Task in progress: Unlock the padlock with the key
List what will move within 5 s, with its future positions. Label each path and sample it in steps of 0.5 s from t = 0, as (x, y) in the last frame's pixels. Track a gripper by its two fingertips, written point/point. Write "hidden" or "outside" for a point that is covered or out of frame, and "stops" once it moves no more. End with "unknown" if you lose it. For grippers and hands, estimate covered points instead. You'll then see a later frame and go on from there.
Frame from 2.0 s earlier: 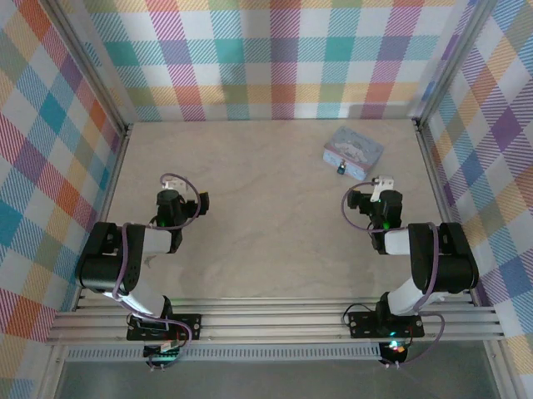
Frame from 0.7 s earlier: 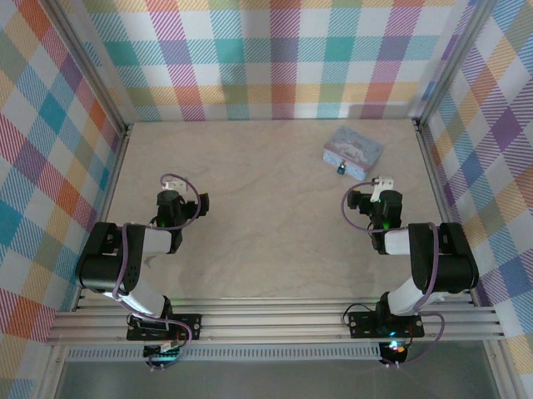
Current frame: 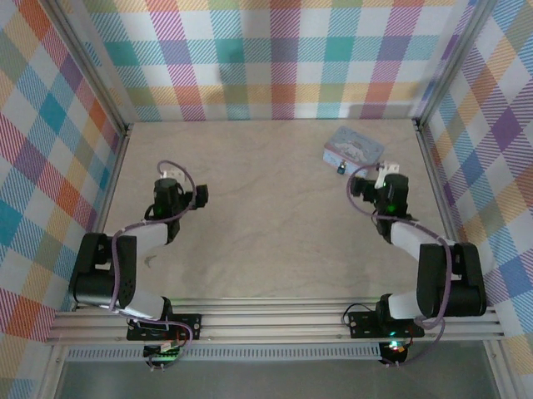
light blue tin box: (353, 153) (353, 153) (349, 155) (332, 164) (316, 176) (315, 176) (315, 176) (315, 176) (306, 183) (290, 192) (279, 190)
small blue padlock: (341, 169) (341, 169) (340, 171) (326, 181) (312, 197) (315, 196) (314, 195) (314, 195) (306, 203) (290, 213) (281, 209)
robot's left gripper: (172, 188)/(200, 187) (201, 177)/(219, 173) (239, 197)/(256, 195) (239, 198)/(256, 195) (238, 198)/(256, 194) (248, 194)/(264, 187) (269, 176)/(283, 170) (283, 173)/(294, 168) (280, 186)/(287, 181) (263, 199)/(271, 196) (247, 195)/(261, 190)
robot's right gripper: (359, 177)/(388, 180) (350, 127)/(375, 132) (321, 153)/(341, 150) (303, 170)/(319, 164) (281, 200)/(295, 193) (293, 177)/(315, 172) (333, 167)/(356, 176) (328, 176)/(347, 184) (318, 182)/(331, 188) (302, 197)/(314, 203) (284, 183)/(304, 191)

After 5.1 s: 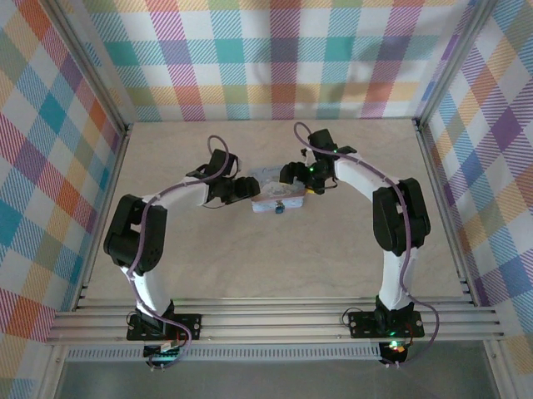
light blue tin box: (277, 189) (277, 189) (277, 189) (277, 189) (277, 189) (277, 189) (277, 189) (277, 189) (279, 185) (282, 179) (283, 178)
robot's left gripper: (241, 195)/(255, 190) (163, 210)/(180, 202) (137, 250)/(146, 241) (141, 266)/(149, 256) (146, 261)/(150, 255) (177, 233)/(180, 230) (240, 217)/(247, 215) (234, 218)/(244, 216) (249, 212)/(256, 210) (253, 200)/(262, 197) (224, 214)/(233, 209)
robot's right gripper: (284, 182)/(304, 189) (294, 176)/(315, 182) (291, 188)/(312, 194) (291, 196)/(313, 201) (292, 200)/(314, 205) (299, 213)/(320, 219) (304, 230)/(324, 237) (284, 240)/(301, 242) (264, 217)/(274, 217) (266, 213)/(274, 212) (257, 211)/(266, 210)

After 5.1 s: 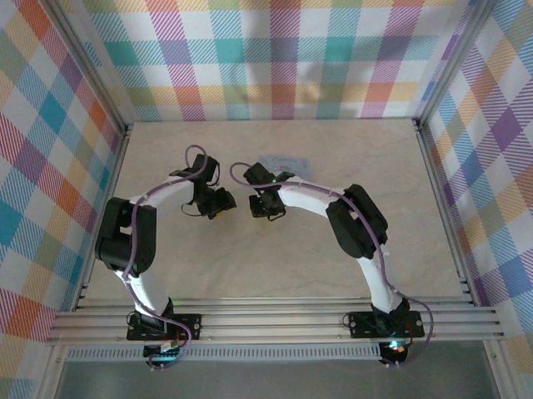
small silver keys on ring: hidden hidden hidden (279, 209) (277, 207) (273, 206) (269, 204) hidden hidden hidden (259, 191)
robot's left gripper: (223, 213)/(232, 209) (219, 214)/(229, 210) (226, 209)/(234, 206) (258, 201)/(264, 196) (268, 203)/(274, 195) (275, 197)/(276, 195) (271, 183)/(271, 183) (265, 184)/(265, 184) (260, 189)/(260, 189) (258, 187)/(258, 187) (236, 176)/(247, 171)
robot's right gripper: (257, 212)/(265, 211) (266, 216)/(266, 215) (269, 203)/(270, 203) (281, 206)/(281, 206) (280, 205)/(281, 205) (279, 202)/(279, 202) (292, 204)/(300, 205) (271, 209)/(282, 202) (252, 203)/(259, 196) (255, 196)/(256, 196) (264, 199)/(264, 199)

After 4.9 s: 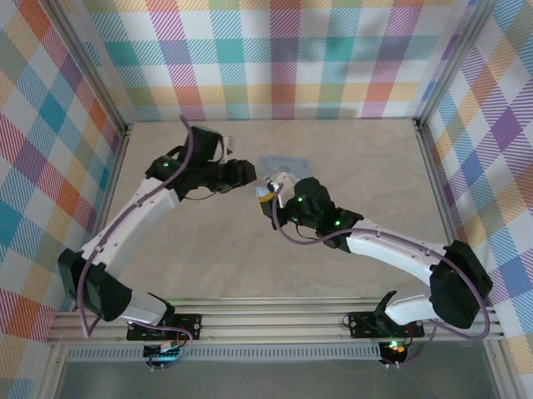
small silver keys on ring: (259, 190) (261, 195) (262, 200) (261, 199) (262, 199) (268, 202) (276, 204) (275, 204) (275, 204) (278, 204) (273, 202)
robot's left gripper: (242, 181)/(254, 176) (243, 177)/(251, 174) (260, 187)/(264, 183) (257, 193)/(262, 190) (259, 195)/(263, 191) (257, 194)/(264, 190) (247, 173)/(255, 176) (277, 183)/(278, 185) (278, 183)/(278, 184) (282, 191)/(282, 191) (277, 191)/(277, 191)
robot's right gripper: (260, 201)/(260, 200) (269, 195)/(270, 195) (264, 206)/(265, 206) (264, 202)/(265, 201) (265, 202)/(266, 201) (263, 205)/(264, 204) (276, 195)/(276, 195) (275, 199)/(276, 199) (276, 199)/(276, 199) (279, 200)/(279, 200) (290, 208)/(294, 203)

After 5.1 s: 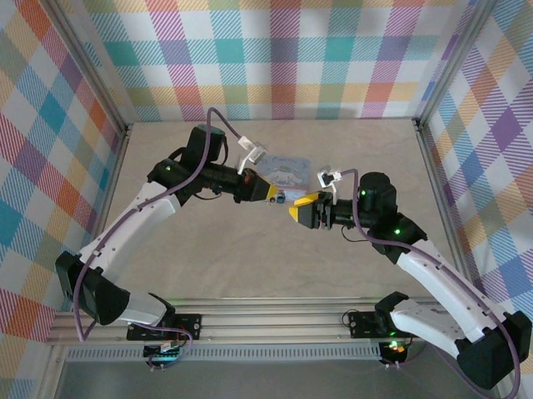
robot's left gripper: (276, 192)/(276, 192) (278, 201)/(278, 201) (279, 201)/(279, 201) (281, 202)/(281, 202) (281, 198)/(281, 198) (272, 191)/(275, 193) (273, 193)/(275, 195) (272, 194)/(274, 196) (274, 195)/(274, 196) (276, 197)/(276, 198) (277, 200)/(277, 200)
robot's right gripper: (290, 209)/(295, 203) (277, 209)/(280, 206) (277, 209)/(279, 206) (276, 210)/(278, 207) (274, 208)/(275, 208) (276, 205)/(276, 205) (275, 202)/(275, 202) (275, 202)/(275, 202) (274, 203)/(274, 203) stops

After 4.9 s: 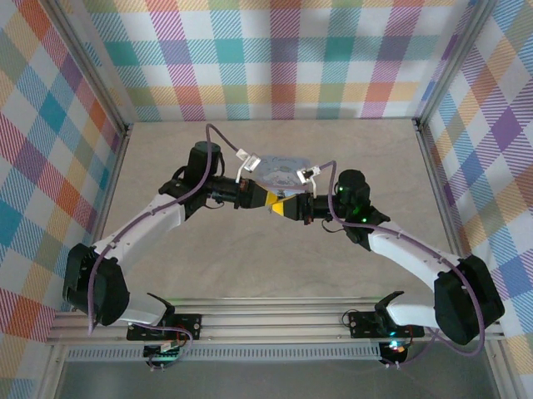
robot's left gripper: (276, 200)/(276, 200) (277, 203)/(277, 203) (277, 205)/(277, 205) (277, 205)/(277, 205) (275, 199)/(277, 201) (268, 198)/(270, 199) (271, 205)/(272, 205) (275, 209)/(275, 209) (276, 207)/(276, 207) (277, 211)/(277, 211) (276, 211)/(277, 212)
robot's right gripper: (274, 207)/(274, 207) (278, 206)/(282, 204) (278, 210)/(280, 208) (275, 210)/(275, 210) (276, 208)/(276, 208) (277, 206)/(277, 206) (276, 206)/(276, 206) (276, 207)/(276, 207) (281, 204)/(284, 202) (280, 202)/(283, 201) (280, 199)/(280, 199)

